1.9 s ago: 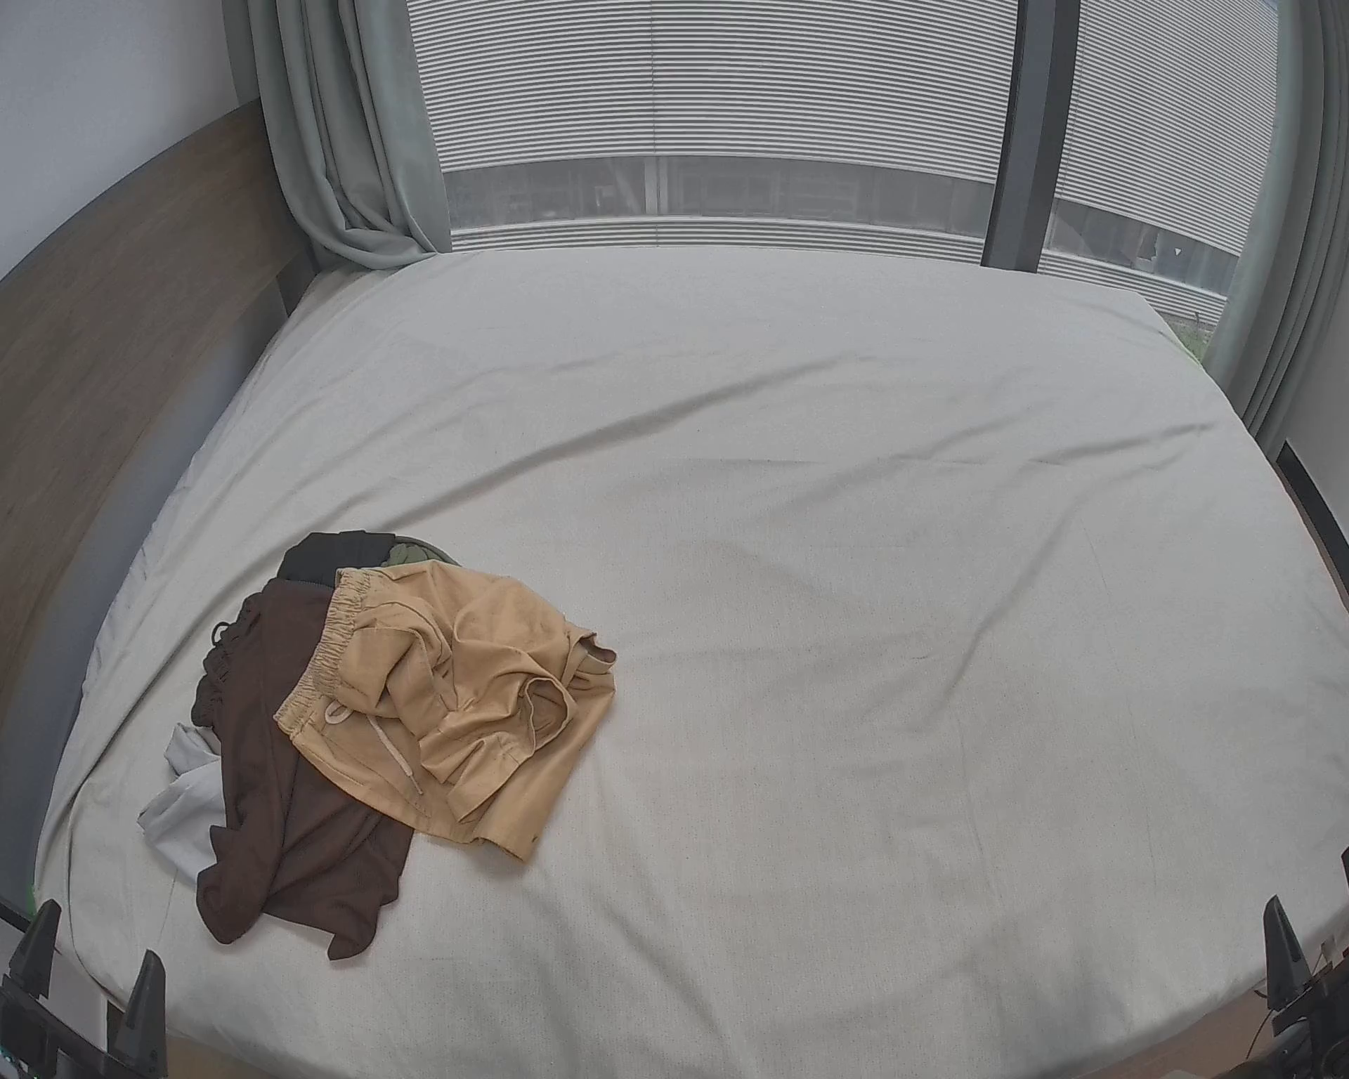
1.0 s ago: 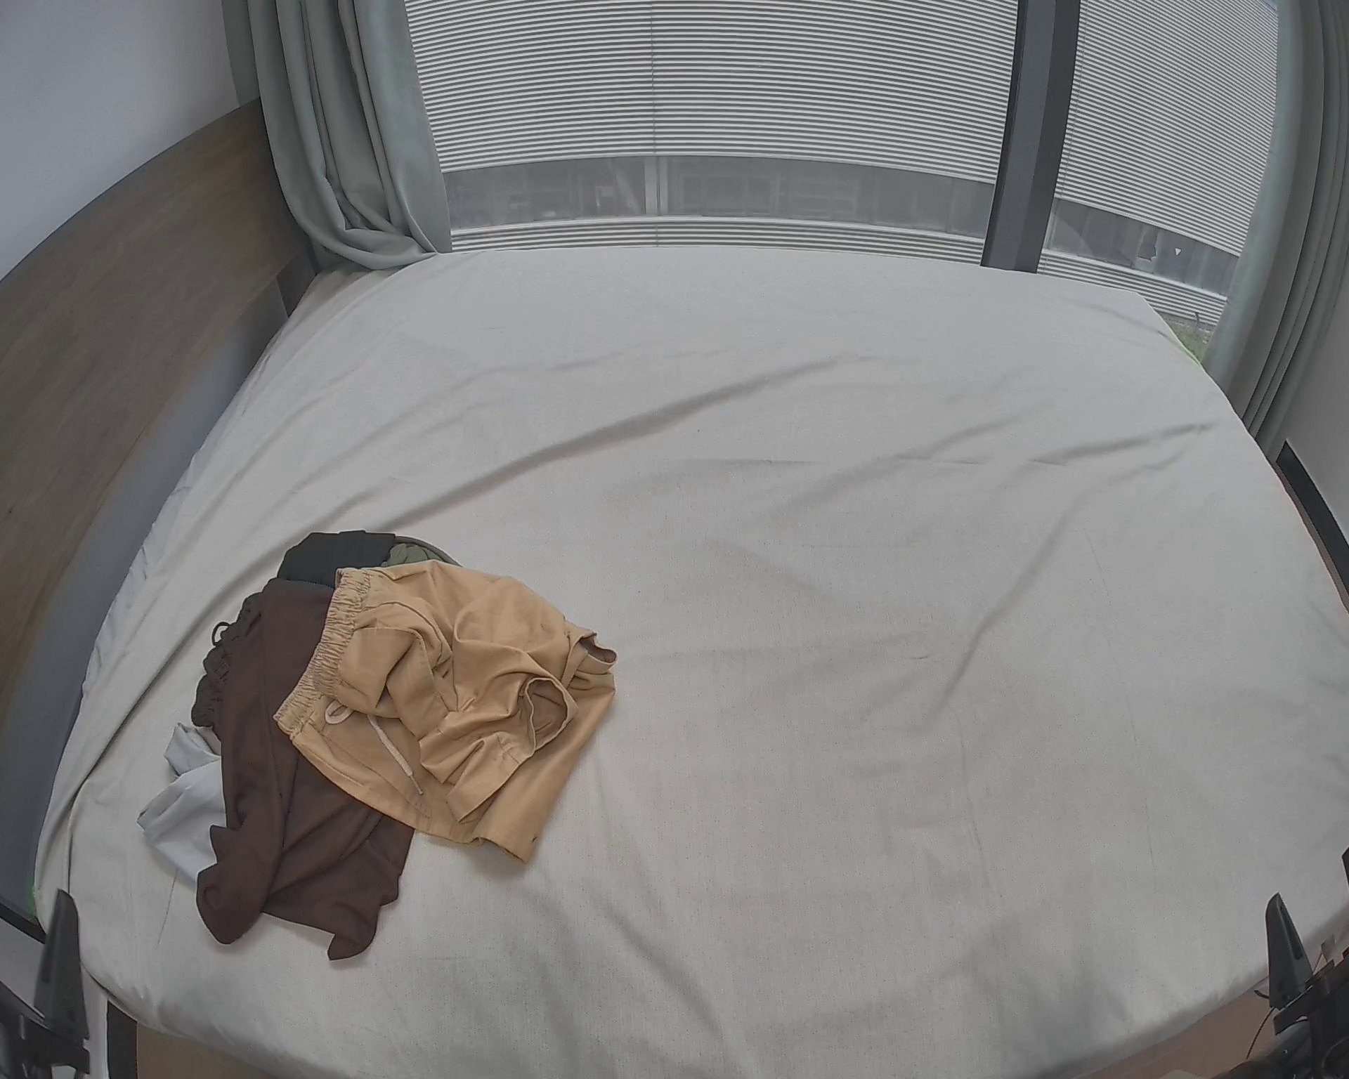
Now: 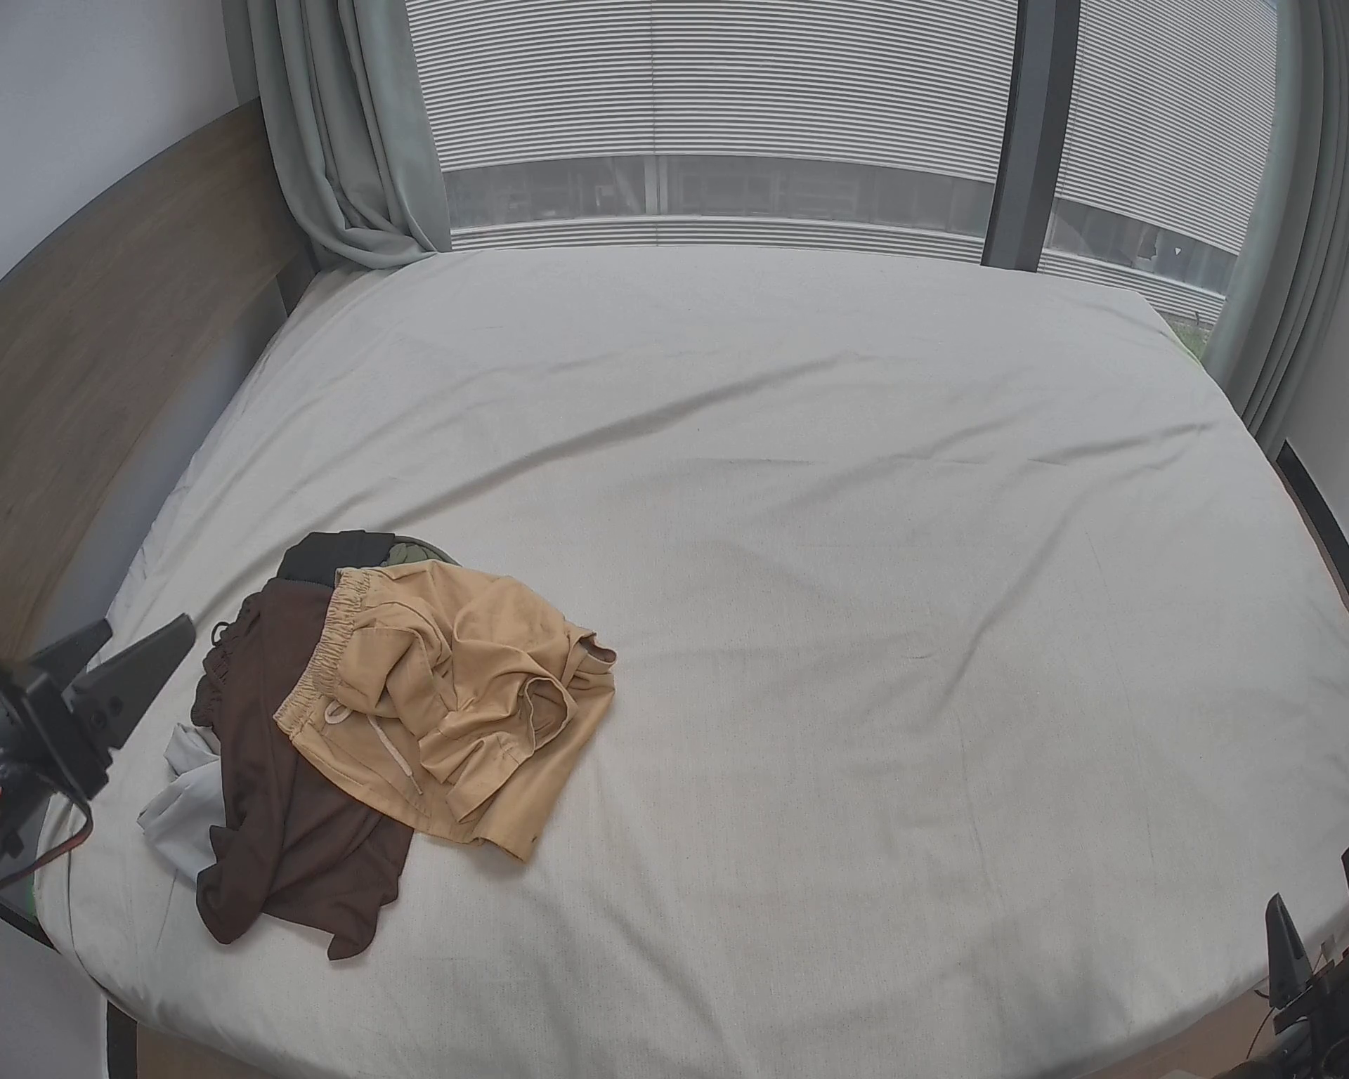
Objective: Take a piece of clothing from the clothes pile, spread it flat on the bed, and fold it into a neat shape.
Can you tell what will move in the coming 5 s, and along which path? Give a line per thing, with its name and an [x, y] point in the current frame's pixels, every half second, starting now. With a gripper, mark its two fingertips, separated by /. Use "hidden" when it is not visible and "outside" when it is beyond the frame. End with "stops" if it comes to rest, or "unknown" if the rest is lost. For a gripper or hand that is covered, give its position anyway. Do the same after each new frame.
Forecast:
robot's left gripper: [104, 623]/[180, 624] [196, 555]/[278, 536] [254, 554]/[333, 529] [273, 563]/[340, 527] [285, 558]/[347, 528] [291, 579]/[347, 550] [298, 601]/[348, 568] [310, 627]/[358, 596] [330, 637]/[374, 606] [352, 628]/[391, 592] [365, 615]/[404, 579]

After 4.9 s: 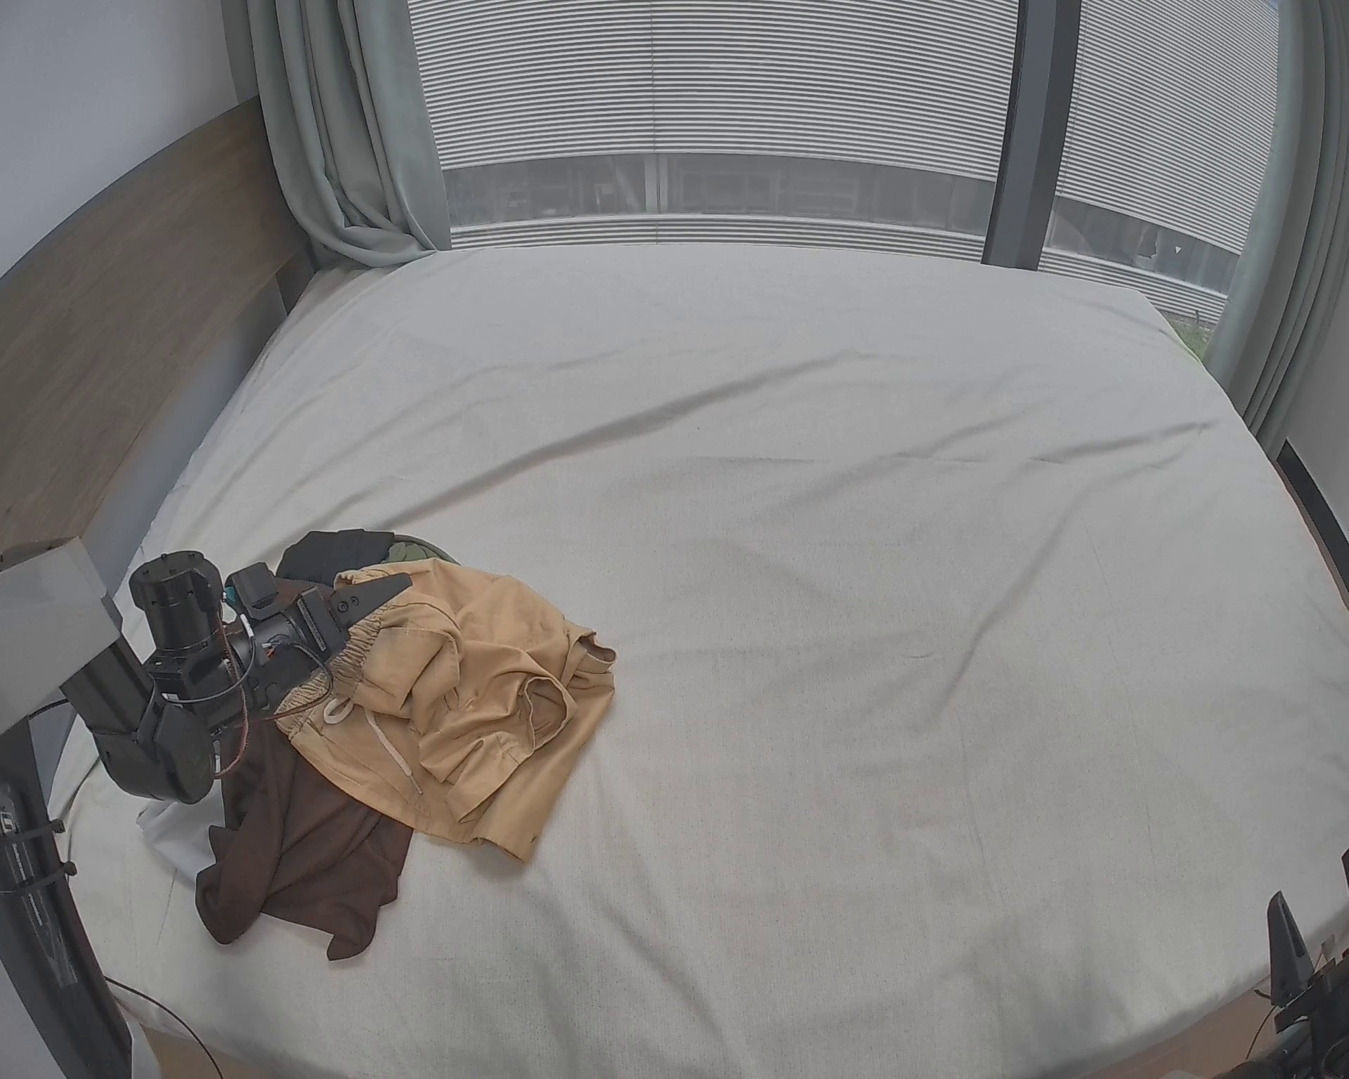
tan drawstring shorts: [453, 698] [453, 698] [454, 696] [457, 694] [458, 690] [460, 686] [464, 681] [468, 677] [483, 674] [498, 672] [550, 668]
robot's left gripper: [364, 617]/[403, 580] [383, 617]/[422, 583] [398, 618]/[423, 596] [418, 604]/[420, 601] [405, 552]/[407, 549] [420, 536]/[422, 534] [435, 512]/[437, 508] [452, 502]/[454, 498] [469, 484]/[471, 480] [504, 465]/[506, 460] [550, 424]/[551, 418]

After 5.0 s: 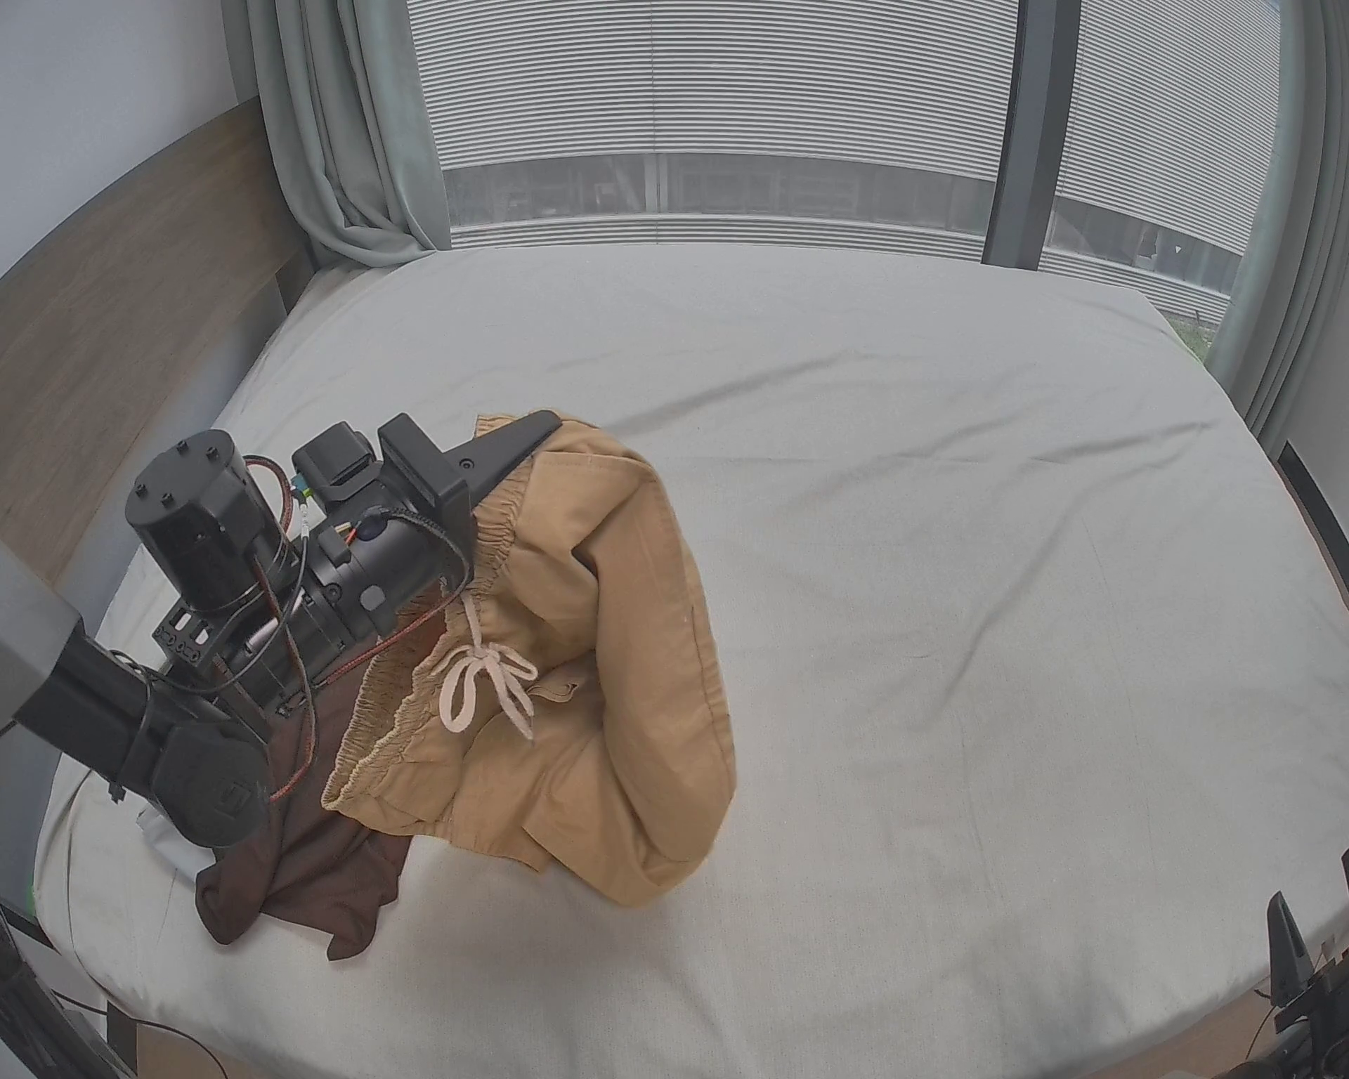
tan drawstring shorts: [550, 668] [601, 679] [718, 674] [820, 674] [872, 649] [855, 595] [795, 608] [738, 667] [693, 716] [689, 724] [685, 726]
robot's left gripper: [550, 424]/[551, 418] [620, 415]/[621, 408] [739, 351]/[740, 343] [877, 343]/[879, 333] [967, 293]/[968, 282] [887, 153]/[884, 140] [704, 346]/[704, 336] [562, 519]/[562, 514] [561, 649]/[564, 647] [535, 653]/[538, 651] [523, 649]/[526, 647]

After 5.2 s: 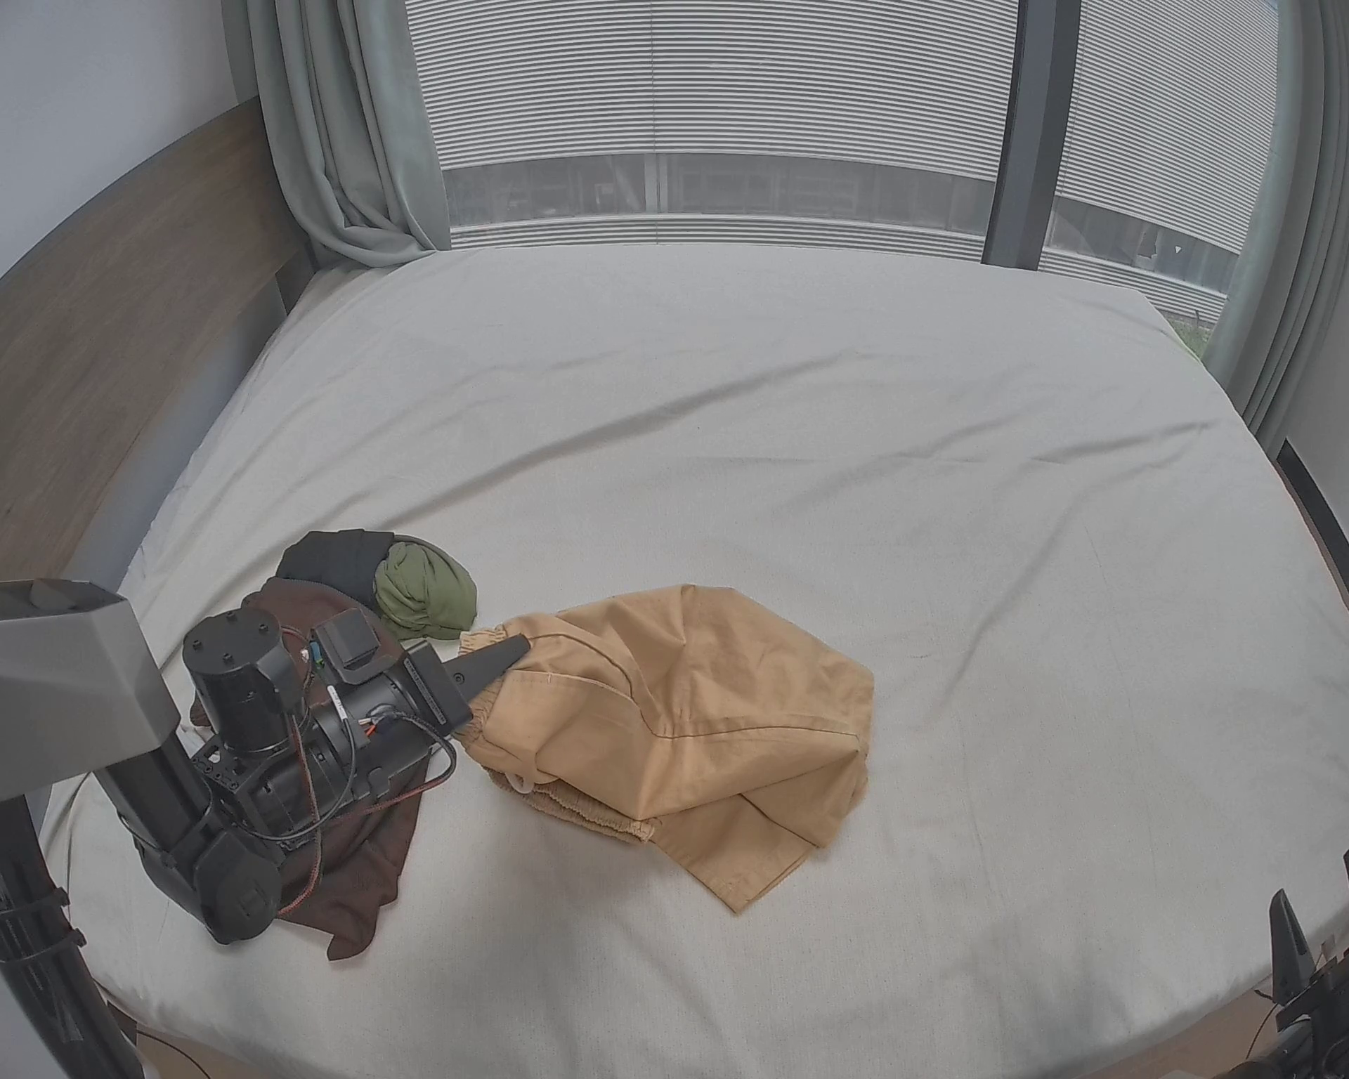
robot's left gripper: [519, 643]/[522, 641] [514, 630]/[517, 627] [500, 613]/[503, 611] [496, 606]/[499, 603] [494, 604]/[497, 601] [485, 604]/[488, 602] [485, 608]/[487, 605] [480, 606]/[483, 604] [475, 602]/[478, 599] stops
robot's right gripper: [1284, 887]/outside [1346, 813]/outside [1332, 678]/[1347, 642] [1169, 502]/[1216, 492] [999, 577]/[1069, 570] [936, 630]/[1007, 628] [897, 659]/[964, 664] [859, 697]/[922, 707] [843, 731]/[905, 746] [829, 724]/[886, 747] [814, 711]/[863, 741]

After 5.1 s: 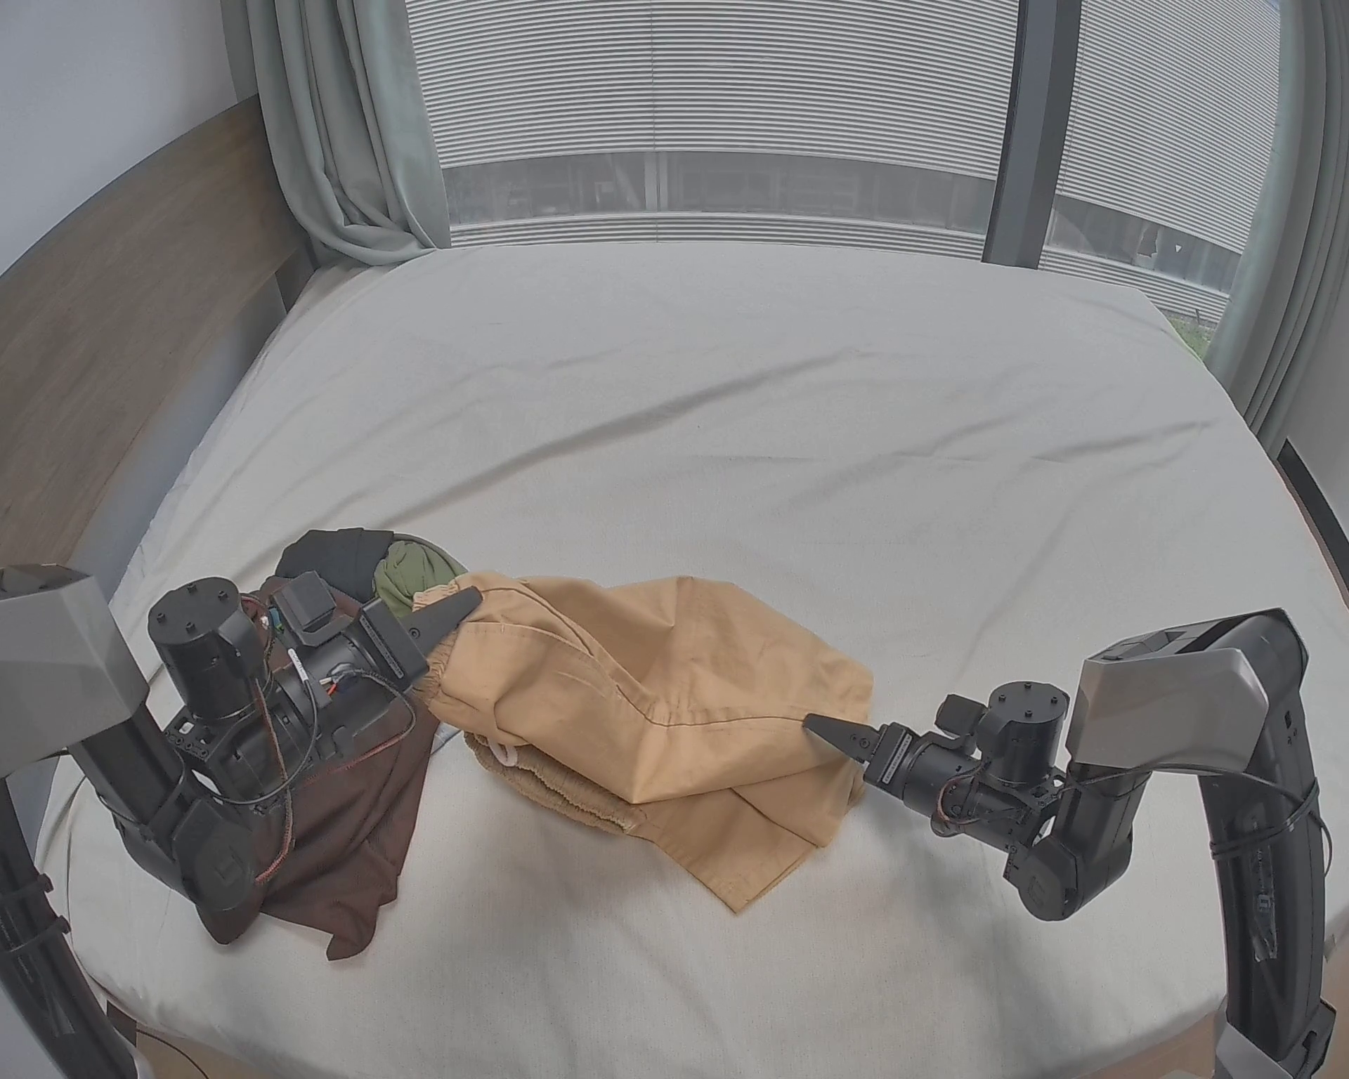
robot's right gripper: [812, 715]/[862, 745] [802, 718]/[850, 751] [828, 698]/[869, 732] [835, 683]/[874, 717] [840, 684]/[874, 717] [849, 676]/[877, 708] [807, 683]/[840, 707] [789, 690]/[823, 712] [811, 681]/[816, 685] [844, 720]/[846, 721] [879, 713]/[881, 714]

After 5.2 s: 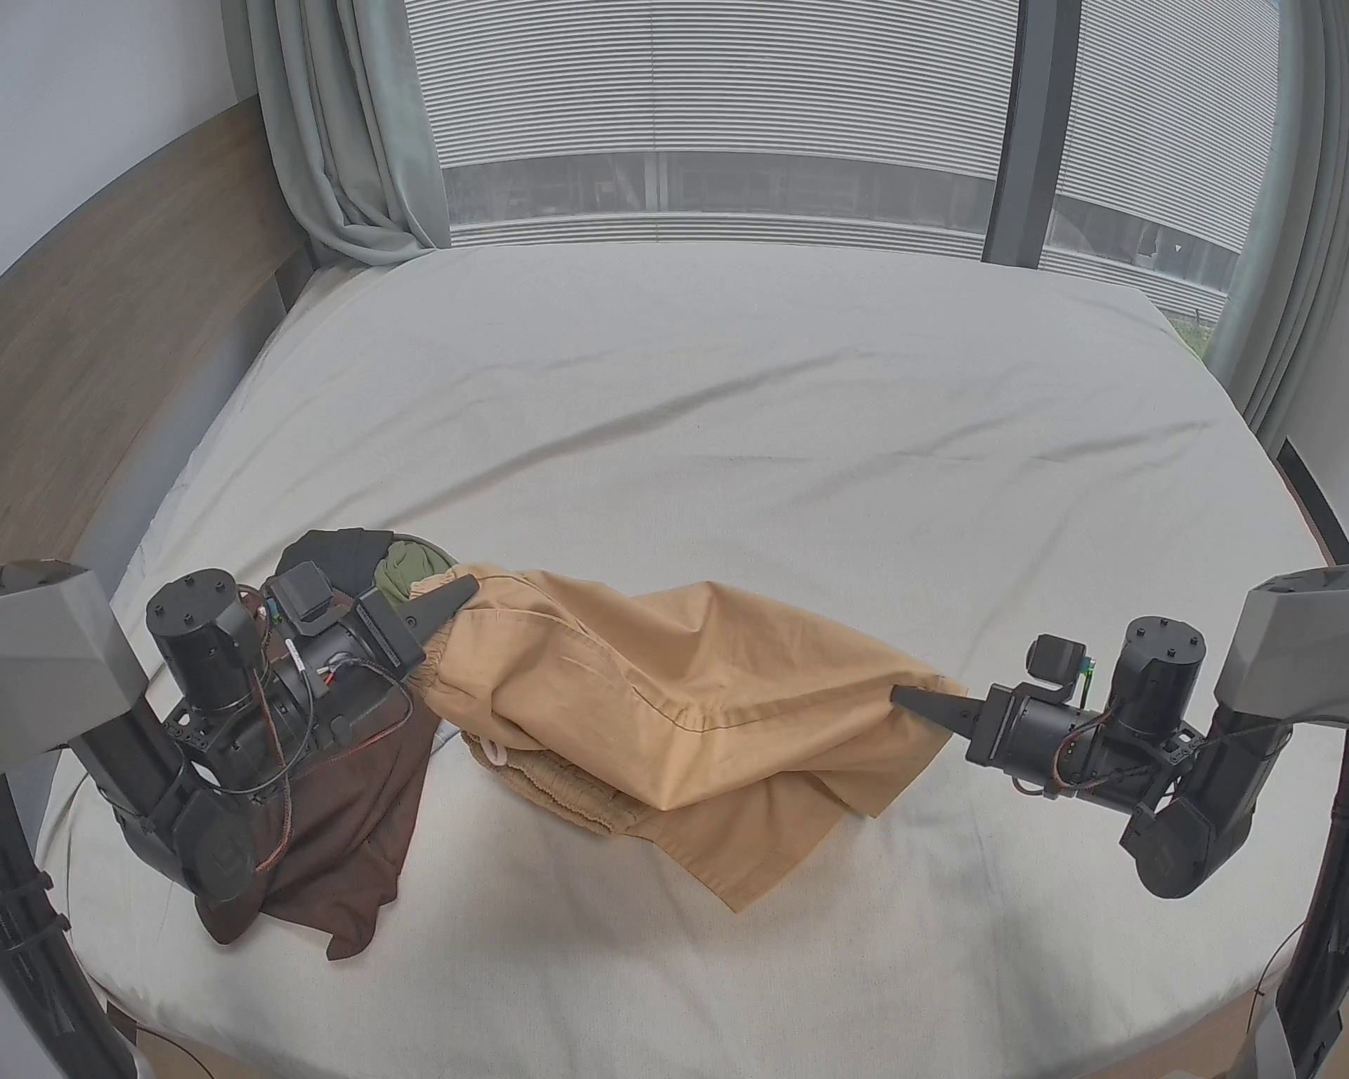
tan drawstring shorts: [683, 712] [698, 714] [706, 704] [710, 698] [712, 685] [710, 672] [707, 660] [703, 650] [700, 647] stops
robot's left gripper: [468, 584]/[470, 581] [472, 609]/[476, 608] [468, 597]/[471, 595] [465, 590]/[468, 589] [455, 567]/[458, 565] [445, 544]/[447, 542] [439, 525]/[442, 523] [430, 491]/[432, 488] [418, 485]/[419, 481] stops
robot's right gripper: [897, 688]/[899, 689] [927, 641]/[929, 642] [958, 610]/[959, 611] [980, 594]/[981, 595] [1002, 578]/[1003, 579] [1036, 550]/[1037, 551] [1047, 546]/[1047, 547] [1045, 549]/[1046, 550] [1050, 543]/[1051, 544] [1057, 539]/[1058, 540] [1033, 510]/[1034, 511]

